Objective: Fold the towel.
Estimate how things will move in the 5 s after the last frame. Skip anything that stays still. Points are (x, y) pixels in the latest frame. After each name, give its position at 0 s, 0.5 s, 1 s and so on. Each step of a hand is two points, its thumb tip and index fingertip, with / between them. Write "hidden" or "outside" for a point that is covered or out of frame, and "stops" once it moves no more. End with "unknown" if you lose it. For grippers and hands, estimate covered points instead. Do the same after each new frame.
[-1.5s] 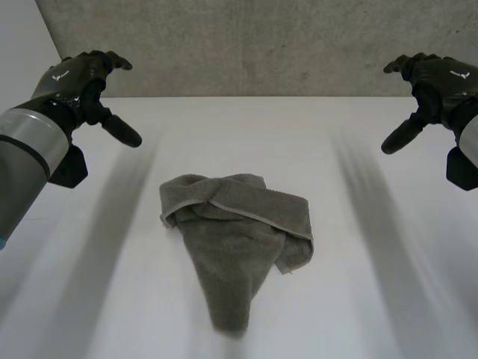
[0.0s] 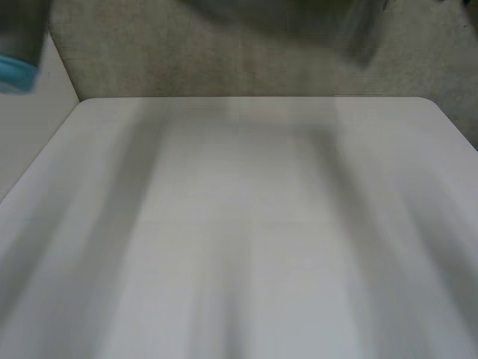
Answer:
gray towel: (299, 19) (262, 136) (249, 204) (260, 201) (254, 203) (247, 201) (252, 191) (250, 196) (244, 212) stops
left robot hand: outside outside (158, 215)/(168, 183) (146, 213)/(154, 179) (131, 208)/(138, 181) (113, 202)/(121, 176) (100, 182)/(108, 162) (95, 177)/(104, 161) (97, 183)/(106, 167) (116, 181)/(125, 165) (113, 186)/(123, 157)
right robot hand: outside outside (342, 224)/(327, 203) (378, 220)/(365, 193) (380, 239)/(365, 212) (390, 227)/(373, 209) (419, 183)/(403, 166) (422, 175)/(402, 158) (407, 191)/(381, 172) (381, 188)/(362, 170) (378, 175)/(355, 128)

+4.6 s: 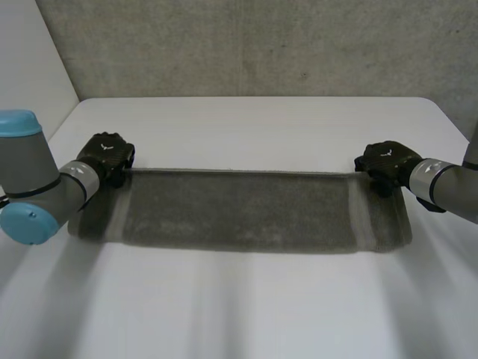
gray towel: (240, 210) (240, 212) (240, 212) (255, 213) (285, 215) (269, 219) (254, 221) (252, 221) (253, 221) (258, 230) (261, 241)
left robot hand: (121, 180)/(130, 165) (111, 188)/(122, 156) (107, 197)/(115, 158) (119, 213)/(127, 174) (116, 214)/(123, 173) (118, 214)/(127, 168) (163, 224)/(175, 175) (206, 235)/(218, 185) (176, 232)/(180, 183) (170, 225)/(175, 170) (166, 210)/(171, 150)
right robot hand: (376, 187)/(358, 169) (379, 172)/(355, 117) (389, 213)/(366, 160) (416, 236)/(400, 203) (416, 181)/(404, 157) (276, 181)/(251, 146) (258, 236)/(227, 184) (333, 267)/(305, 214) (333, 257)/(317, 232) (293, 254)/(278, 232) (240, 253)/(223, 231)

